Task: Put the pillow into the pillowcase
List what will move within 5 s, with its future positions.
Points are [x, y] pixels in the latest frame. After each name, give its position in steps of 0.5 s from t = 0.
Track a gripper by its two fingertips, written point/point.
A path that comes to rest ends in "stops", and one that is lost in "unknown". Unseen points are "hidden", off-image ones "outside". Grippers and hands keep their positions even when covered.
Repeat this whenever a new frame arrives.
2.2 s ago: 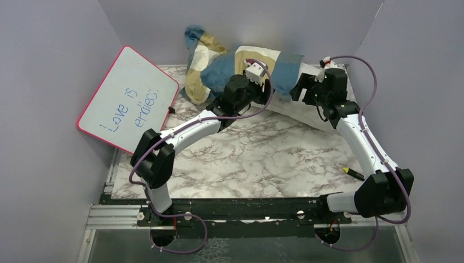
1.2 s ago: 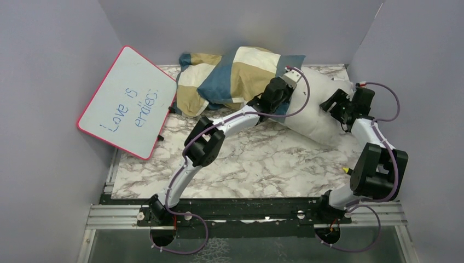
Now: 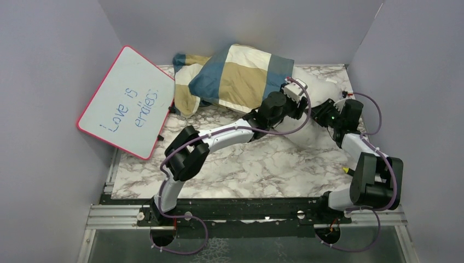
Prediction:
white pillow: [274, 93] [274, 93] [270, 93] [267, 93] stops
blue, tan and cream pillowcase: [235, 79] [235, 79] [232, 79] [229, 78] [229, 78] [229, 78] [228, 78] [230, 80] [229, 82] [226, 81] [225, 81]
robot's left gripper: [296, 96]/[306, 103] [281, 88]/[294, 97] [285, 103]/[285, 103] [292, 124]/[295, 126] [268, 84]/[284, 93] [268, 93]/[269, 94] [264, 99]/[264, 99] [282, 114]/[282, 114] [290, 122]/[290, 122] [286, 140]/[287, 141] [246, 104]/[264, 111]
robot's right gripper: [305, 110]/[307, 113] [304, 111]/[307, 113] [296, 113]/[299, 115] [292, 113]/[294, 115] [292, 113]/[294, 115] [292, 113]/[294, 115] [291, 113]/[293, 115] [289, 115]/[290, 117] [289, 117]/[290, 118] [289, 113]/[293, 116] [291, 101]/[303, 106]

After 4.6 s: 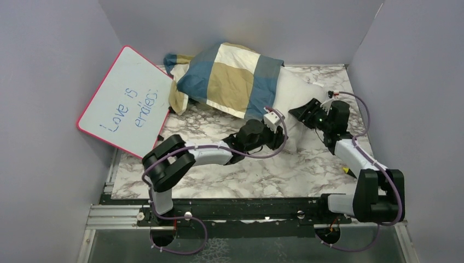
white pillow: [263, 93] [263, 93] [263, 93] [263, 92] [264, 90] [252, 120] [250, 142] [251, 142] [254, 143] [258, 144] [266, 144]
blue, tan and cream pillowcase: [225, 81] [225, 81] [225, 81] [225, 79] [225, 78] [210, 85] [206, 77] [206, 76] [205, 77] [206, 78] [209, 81]
robot's left gripper: [283, 133]/[288, 137] [238, 101]/[257, 107] [211, 106]/[231, 115] [190, 117]/[212, 126] [179, 116]/[201, 123] [184, 113]/[200, 117] [196, 100]/[207, 104] [197, 96]/[209, 100] [195, 90]/[196, 90] [223, 106]/[223, 106] [238, 109]/[238, 109]
robot's right gripper: [290, 111]/[296, 115] [290, 97]/[302, 101] [247, 104]/[262, 94] [233, 117]/[238, 98] [238, 101]/[238, 101] [243, 97]/[243, 96] [239, 110]/[239, 109] [239, 110]/[240, 110] [238, 110]/[238, 110] [245, 104]/[245, 104] [253, 100]/[253, 100]

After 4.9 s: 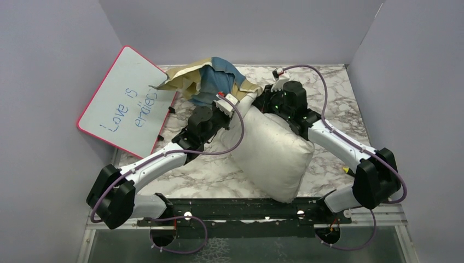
white pillow: [266, 144] [267, 142] [269, 140] [271, 136] [277, 132] [283, 129] [287, 125] stops
blue, tan and cream pillowcase: [209, 81] [208, 78] [208, 75] [212, 68] [219, 62] [227, 58] [237, 58] [241, 59] [243, 60] [241, 62] [233, 69]
robot's left gripper: [238, 109]/[238, 109] [236, 106]/[238, 108] [220, 101]/[233, 109] [208, 98]/[222, 105] [208, 104]/[218, 108] [213, 98]/[224, 104] [219, 96]/[230, 103] [226, 89]/[235, 96] [224, 85]/[234, 92] [230, 95]/[230, 95] [235, 109]/[235, 109]
robot's right gripper: [252, 101]/[252, 101] [255, 99]/[256, 99] [255, 98]/[256, 97] [259, 95]/[262, 94] [271, 93]/[282, 92] [277, 93]/[291, 92] [277, 94]/[292, 91] [271, 95]/[275, 95] [252, 97]/[253, 96] stops

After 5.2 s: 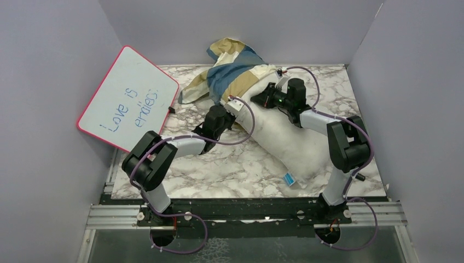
robot's left gripper: [234, 112]/[234, 112] [230, 110]/[235, 113] [223, 99]/[234, 105] [230, 99]/[232, 100] [233, 106]/[233, 106] [220, 102]/[231, 107] [219, 103]/[226, 107] [225, 113]/[225, 113] [237, 116]/[237, 116] [250, 124]/[250, 124] [254, 128]/[256, 130]
robot's right gripper: [252, 99]/[252, 99] [252, 98]/[252, 98] [253, 98]/[254, 98] [246, 93]/[254, 90] [245, 96]/[246, 96] [244, 96]/[244, 96] [244, 96]/[244, 96] [243, 96]/[243, 96] [244, 97]/[244, 97] stops

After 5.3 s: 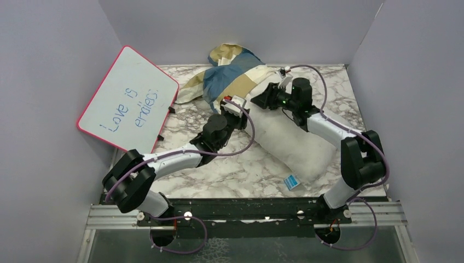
white pillow: [283, 126] [285, 129] [283, 133] [282, 137] [282, 137] [283, 139] [285, 143] [282, 143] stops
blue, tan and cream pillowcase: [228, 78] [224, 81] [219, 86] [215, 89] [216, 90] [219, 91] [223, 91] [220, 94] stops
robot's left gripper: [237, 103]/[249, 108] [237, 78]/[253, 86] [247, 79]/[261, 89] [243, 81]/[256, 92] [248, 87]/[253, 92] [266, 98]/[266, 98] [273, 106]/[273, 106] [256, 100]/[266, 106] [216, 97]/[234, 102] [196, 120]/[216, 125] [194, 135]/[209, 136]
robot's right gripper: [252, 99]/[258, 99] [276, 80]/[288, 80] [267, 97]/[268, 97] [261, 104]/[262, 104] [261, 104]/[262, 104] [261, 107]/[261, 107] [263, 106]/[264, 106] [265, 101]/[270, 102] [264, 102]/[273, 101] [236, 127]/[245, 117] [229, 134]/[239, 121]

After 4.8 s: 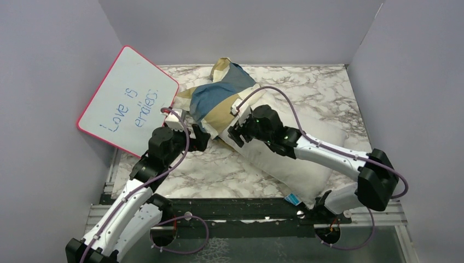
blue, tan and cream pillowcase: [221, 97] [222, 96] [223, 94] [223, 93] [222, 92] [222, 90] stops
robot's left gripper: [192, 131]/[210, 134] [200, 139]/[211, 137] [205, 139]/[215, 137] [214, 131]/[222, 128] [219, 135]/[226, 133] [234, 141]/[234, 141] [241, 155]/[243, 156] [213, 124]/[230, 126] [213, 114]/[228, 122] [211, 114]/[220, 118] [201, 116]/[214, 122]
robot's right gripper: [229, 134]/[239, 121] [233, 124]/[234, 123] [236, 118]/[237, 118] [235, 118]/[235, 118] [235, 118]/[235, 118] [234, 109]/[234, 109] stops

